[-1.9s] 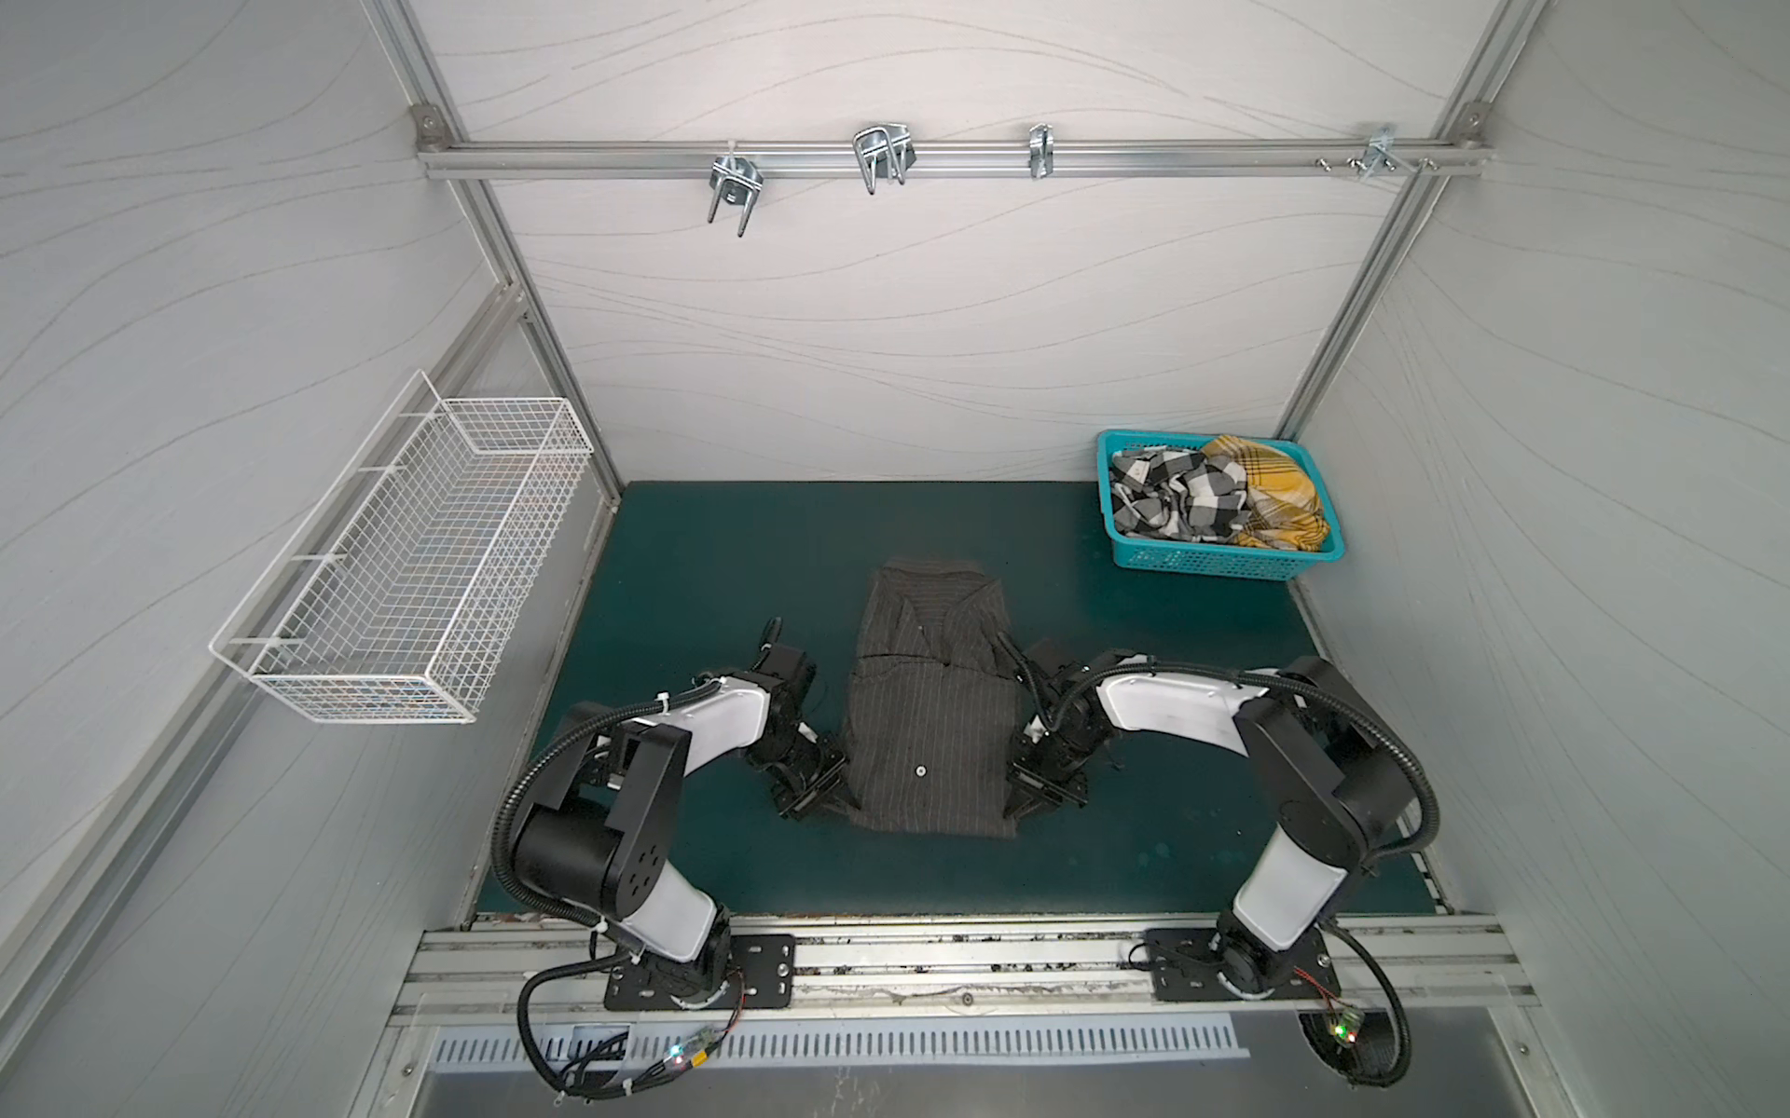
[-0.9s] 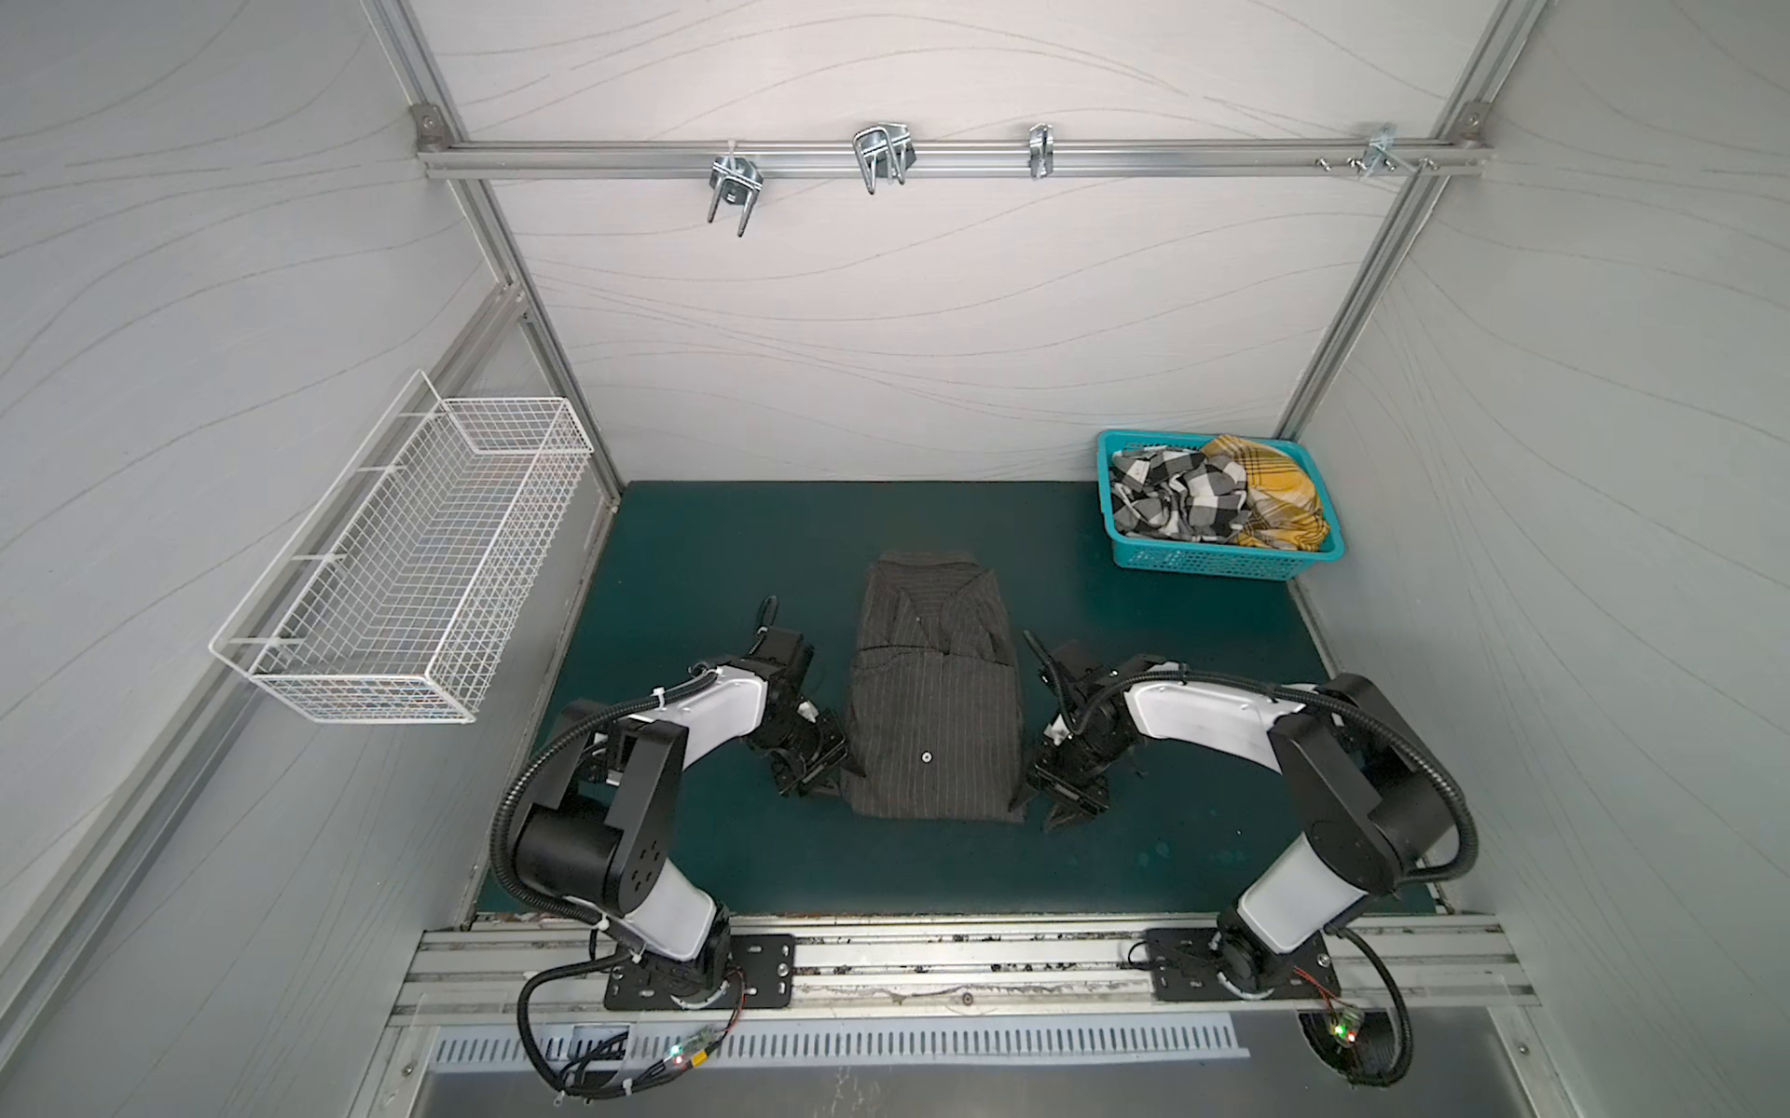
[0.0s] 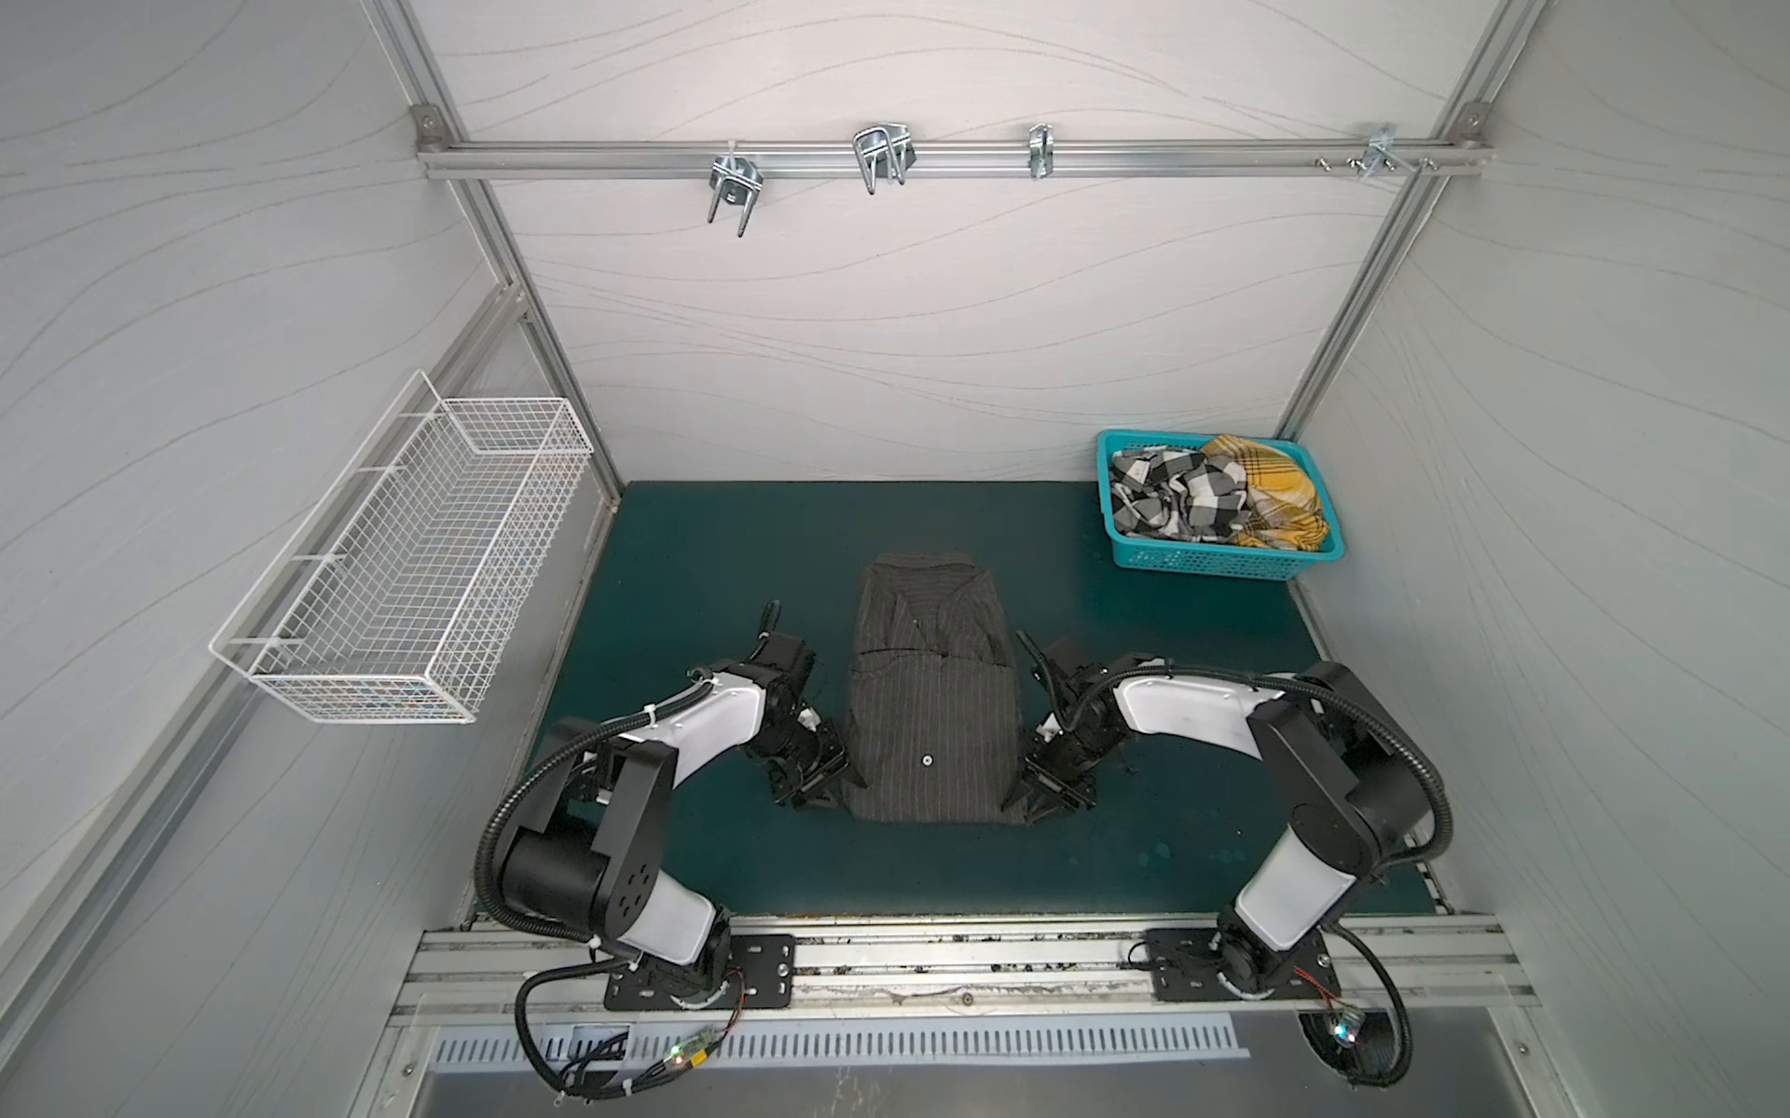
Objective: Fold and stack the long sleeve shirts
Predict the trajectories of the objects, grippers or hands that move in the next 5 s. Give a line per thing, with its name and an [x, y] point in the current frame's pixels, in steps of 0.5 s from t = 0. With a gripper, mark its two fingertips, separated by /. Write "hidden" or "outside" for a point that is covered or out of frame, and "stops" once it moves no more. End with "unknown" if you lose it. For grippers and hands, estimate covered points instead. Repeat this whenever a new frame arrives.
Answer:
dark grey pinstriped shirt: [934, 693] [934, 696] [934, 692] [938, 707] [945, 732] [940, 693] [937, 685] [933, 676] [929, 668] [926, 660] [924, 682]
left gripper: [864, 785]/[836, 808] [867, 802]/[850, 816] [867, 797]/[856, 806] [868, 811]/[860, 816] [870, 827]/[862, 833] [870, 760]/[862, 769] [867, 755]/[859, 763] [867, 691]/[853, 706] [867, 628]/[847, 649] [867, 565]/[842, 593] [867, 648]/[846, 668]
right gripper: [1001, 805]/[1029, 822] [998, 802]/[1026, 819] [1011, 795]/[1026, 805] [1026, 802]/[1034, 808] [1041, 811]/[1049, 819] [1035, 727]/[1043, 735] [1026, 729]/[1035, 738] [1018, 679]/[1031, 690] [1010, 629]/[1027, 643] [1001, 579]/[1024, 595] [985, 674]/[1004, 685]

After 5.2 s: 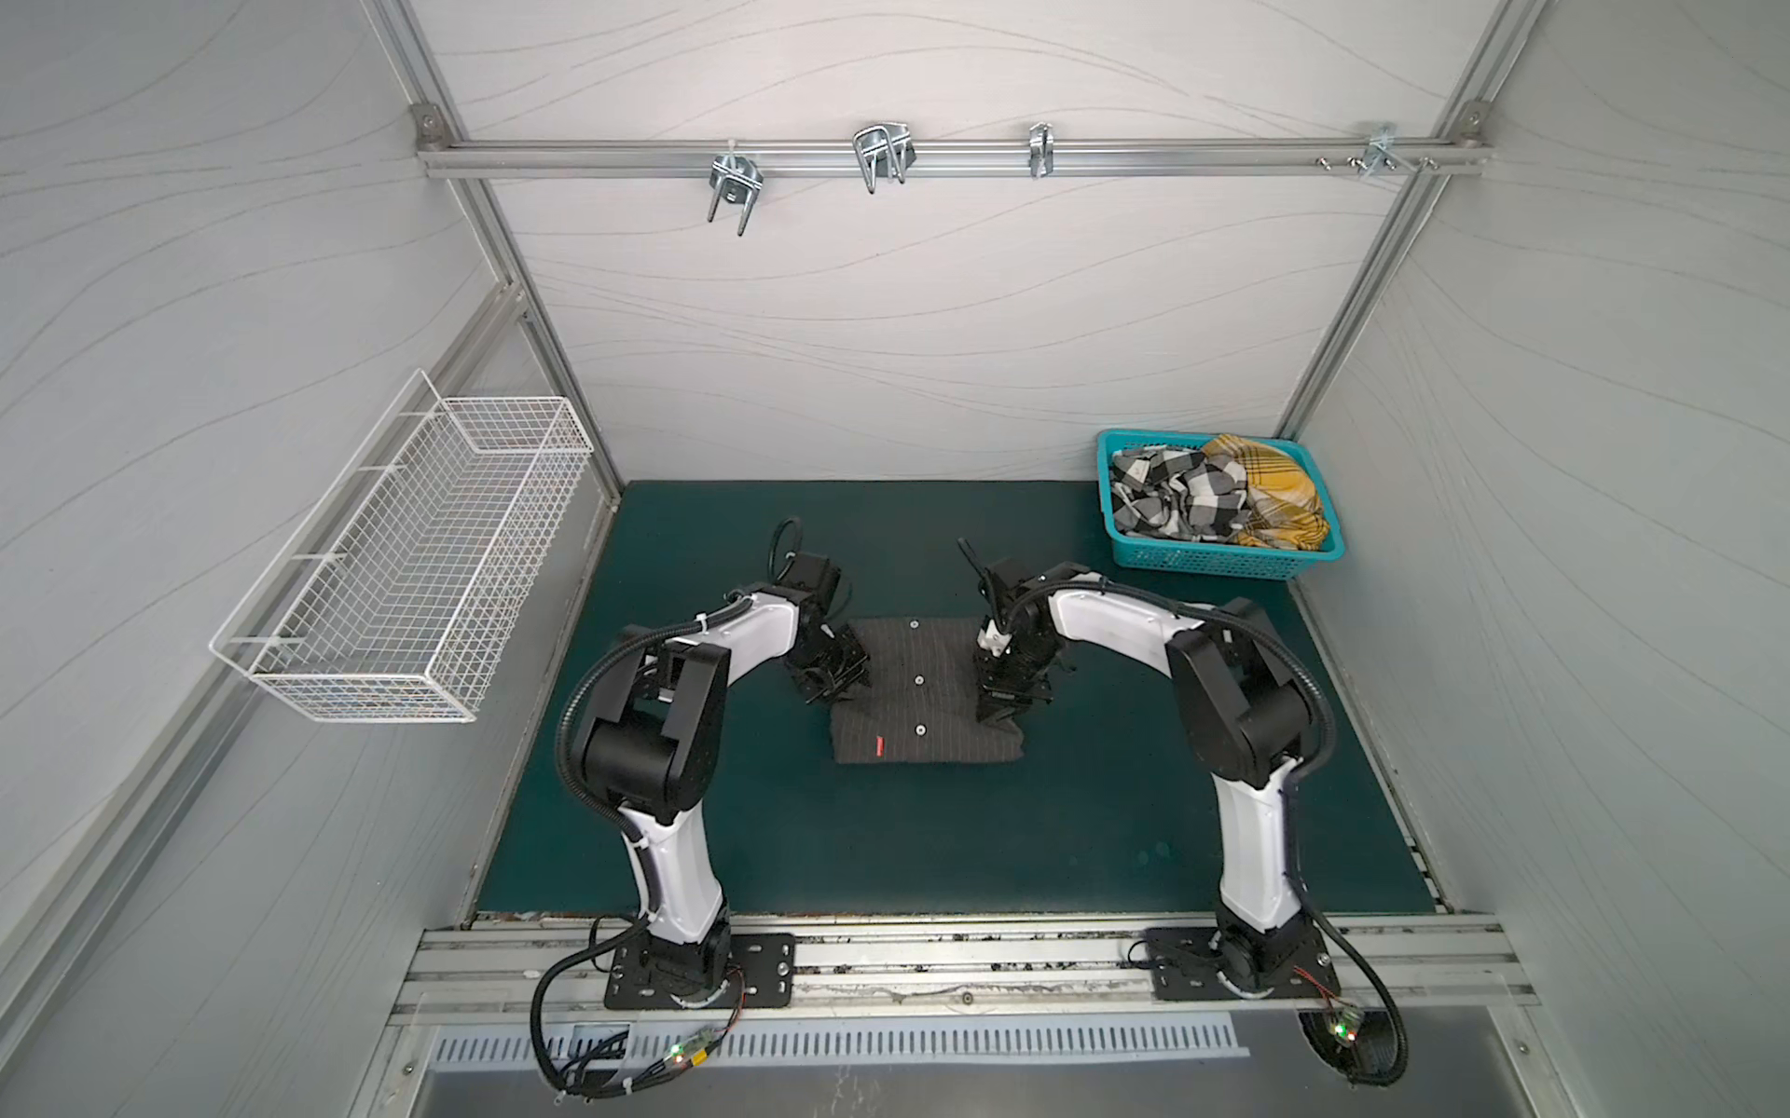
dark grey pinstriped shirt: [923, 690] [915, 738] [909, 729] stops
left gripper: [867, 682]/[847, 699] [870, 640]/[842, 665] [864, 671]/[845, 688] [859, 643]/[825, 671] [862, 681]/[832, 706] [865, 712]/[836, 735] [866, 733]/[834, 755] [862, 766]/[831, 783] [864, 738]/[833, 760] [859, 679]/[836, 699] [865, 678]/[841, 699]
right gripper: [979, 713]/[996, 721] [971, 699]/[987, 704] [973, 674]/[990, 682] [976, 657]/[993, 668] [980, 718]/[996, 727] [979, 753]/[995, 761] [971, 748]/[988, 754] [962, 766]/[979, 771] [957, 755]/[973, 760] [934, 665]/[954, 671] [953, 667]/[973, 672]

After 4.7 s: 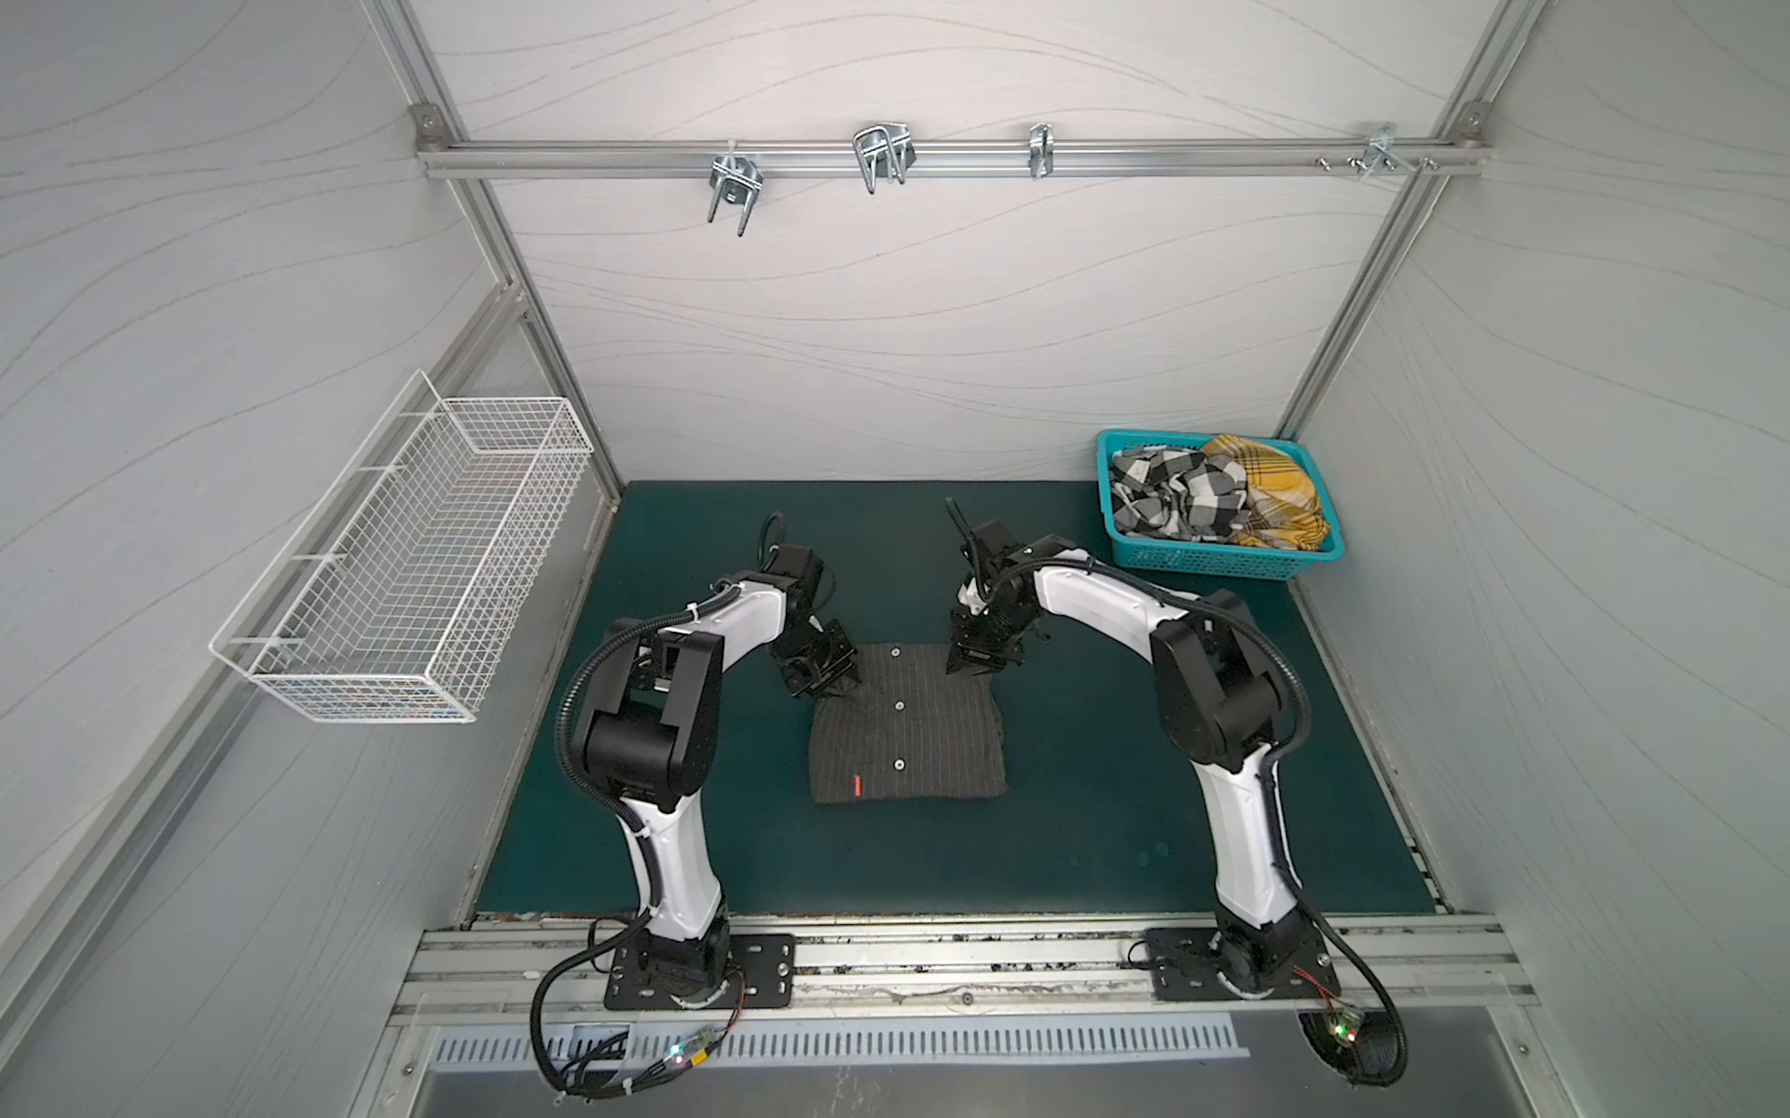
left gripper: [859, 679]/[836, 699] [870, 676]/[845, 699] [842, 623]/[828, 643] [836, 652]/[817, 684] [830, 681]/[806, 725] [828, 704]/[800, 755] [840, 700]/[808, 750] [854, 696]/[817, 745] [883, 698]/[846, 733] [893, 709]/[872, 725] [857, 679]/[846, 689]
right gripper: [948, 665]/[968, 671] [957, 668]/[976, 674] [965, 676]/[984, 685] [965, 688]/[983, 696] [965, 700]/[982, 707] [962, 716]/[979, 721] [965, 720]/[982, 726] [968, 724]/[984, 729] [968, 726]/[984, 731] [969, 727]/[986, 732] [1000, 710]/[1019, 720]

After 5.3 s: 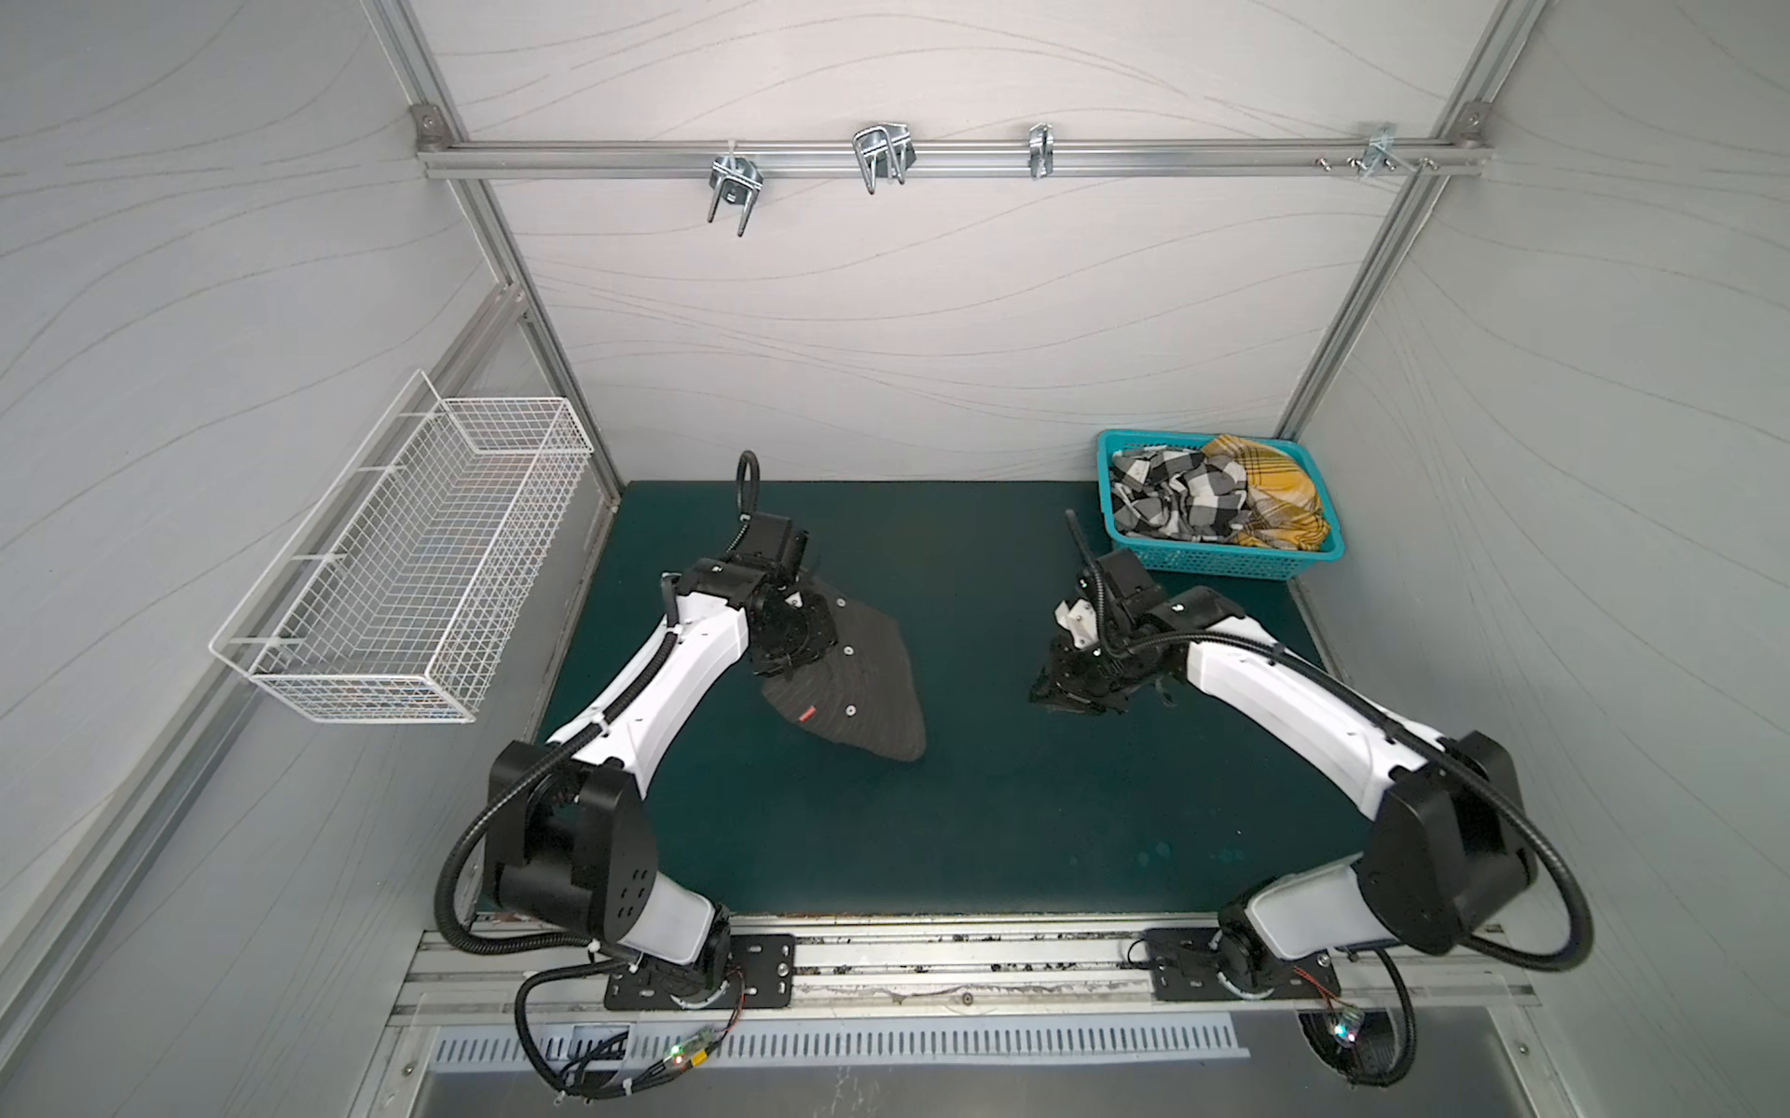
dark grey pinstriped shirt: [847, 674] [789, 676] [846, 700] [850, 702] [863, 706] [895, 717] [928, 727] stops
left gripper: [825, 643]/[814, 654] [865, 635]/[845, 646] [1029, 663]/[991, 680] [822, 634]/[794, 655] [833, 667]/[809, 690] [844, 685]/[825, 701] [856, 703]/[841, 713] [862, 693]/[847, 701] [866, 674]/[850, 683] [887, 721]/[867, 728] [894, 737]/[872, 743]
right gripper: [1029, 693]/[1052, 707] [1075, 698]/[1097, 719] [1108, 707]/[1130, 734] [998, 704]/[1024, 718] [916, 685]/[934, 691] [925, 686]/[942, 693] [935, 687]/[949, 696] [957, 692]/[972, 699] [982, 698]/[999, 704] [1001, 738]/[1016, 742] [996, 756]/[1011, 759]

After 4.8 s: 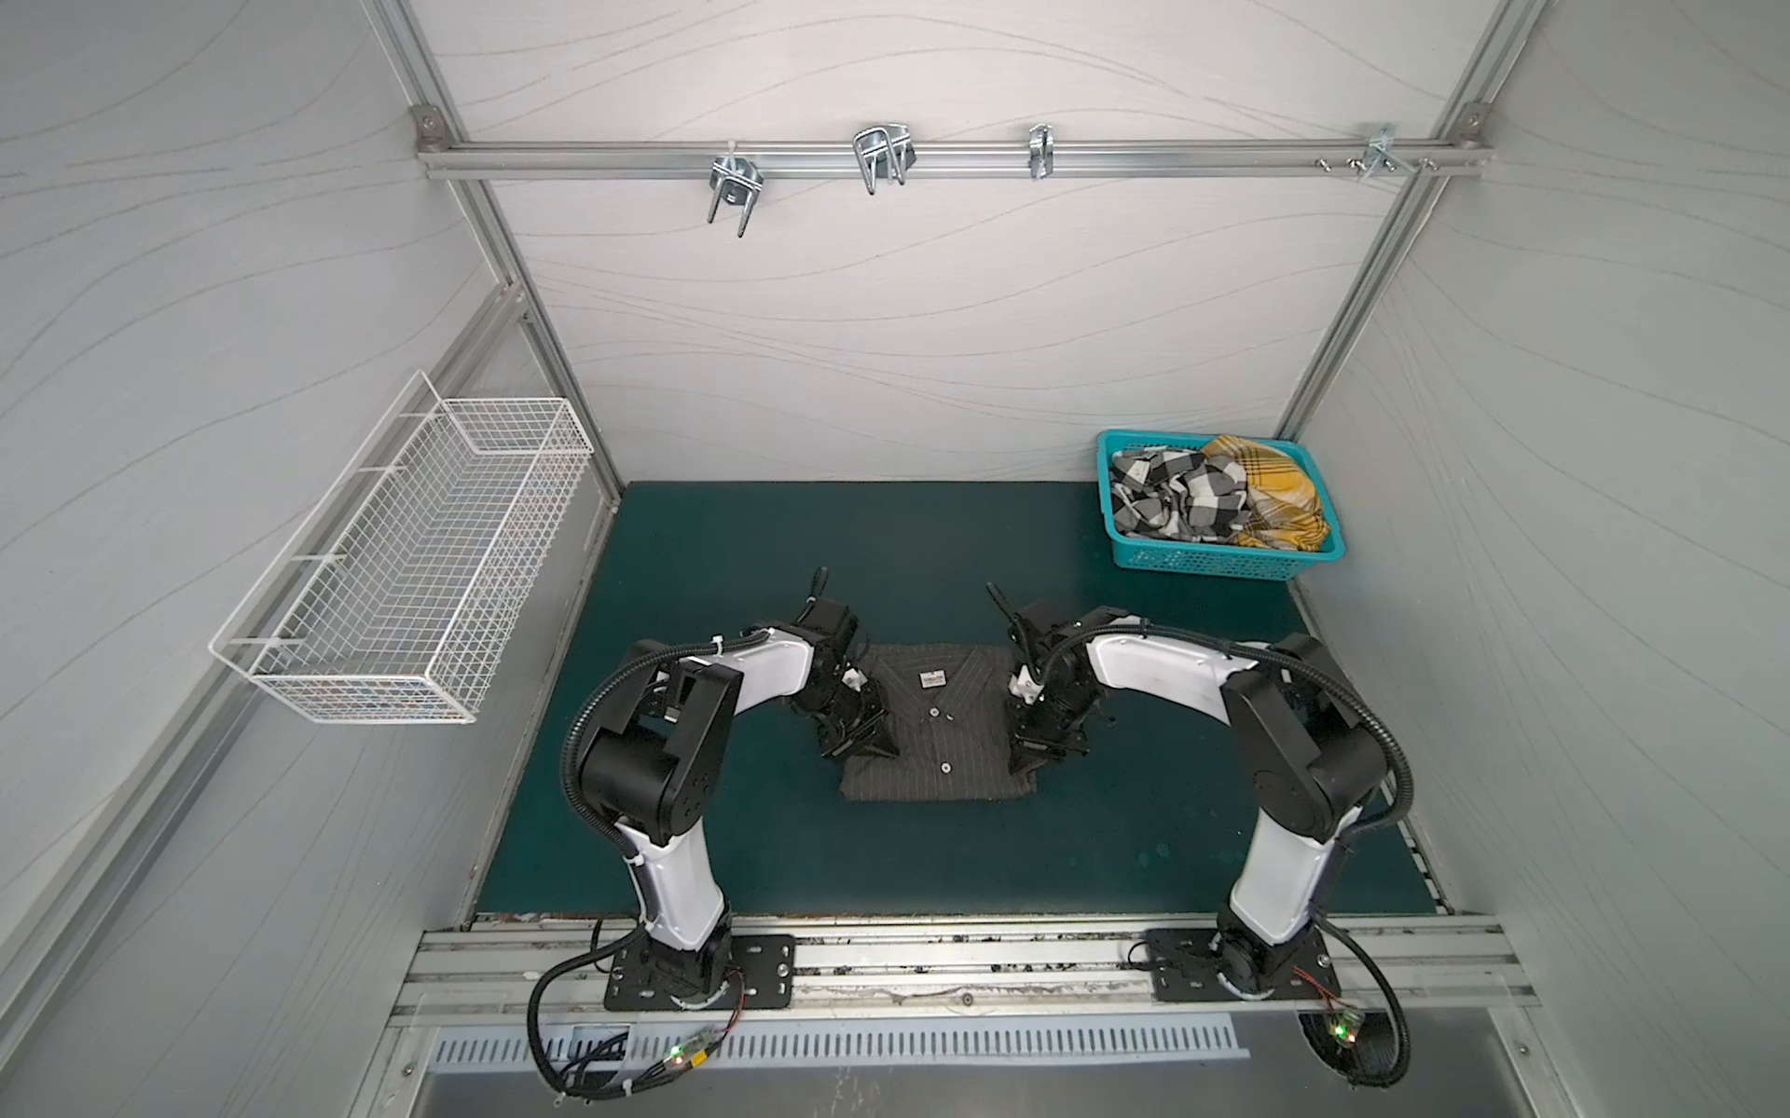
left gripper: [898, 749]/[875, 755] [887, 713]/[864, 720] [877, 719]/[856, 726] [874, 749]/[853, 755] [878, 722]/[857, 728] [879, 712]/[859, 717] [876, 669]/[856, 680] [832, 711]/[800, 737] [832, 716]/[799, 749] [877, 730]/[841, 754] [884, 720]/[867, 730]
right gripper: [1010, 766]/[1024, 769] [968, 735]/[985, 739] [945, 730]/[965, 736] [952, 733]/[972, 739] [973, 693]/[991, 700] [992, 679]/[1009, 685] [998, 672]/[1015, 678] [1003, 693]/[1025, 701] [1016, 727]/[1041, 743] stops

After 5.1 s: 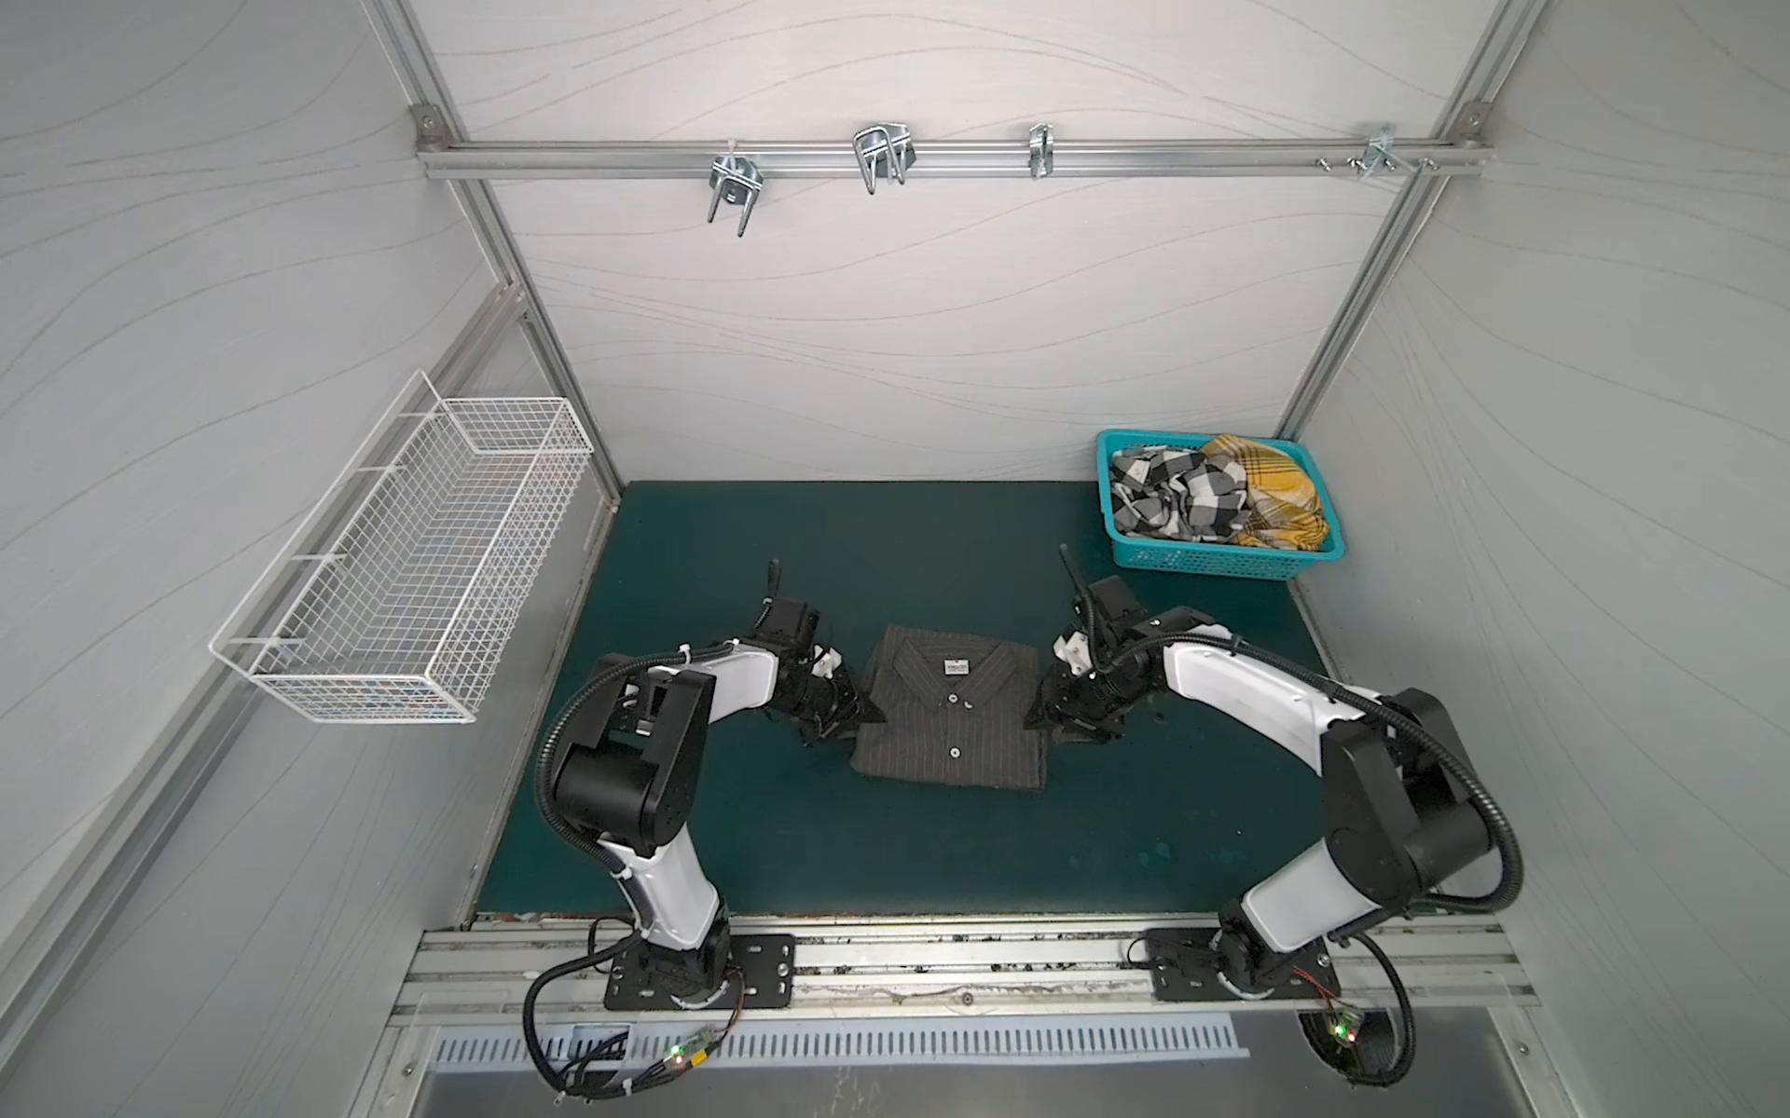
dark grey pinstriped shirt: [954, 710] [940, 685] [817, 593] [738, 559] [727, 559] stops
left gripper: [884, 718]/[870, 727] [870, 674]/[859, 682] [778, 570]/[766, 581] [705, 551]/[694, 559] [694, 539]/[680, 551] [808, 542]/[786, 553] [827, 563]/[808, 577] [820, 576]/[799, 590] [794, 622]/[767, 636] [764, 654]/[750, 677] [775, 651]/[769, 676]
right gripper: [1026, 721]/[1054, 741] [1052, 702]/[1080, 724] [1052, 690]/[1077, 716] [1049, 690]/[1074, 716] [1049, 699]/[1074, 721] [1042, 702]/[1067, 724] [1046, 699]/[1072, 721] [1061, 680]/[1089, 700] [1137, 645]/[1165, 664] [1148, 648]/[1160, 675] [1130, 648]/[1136, 674]

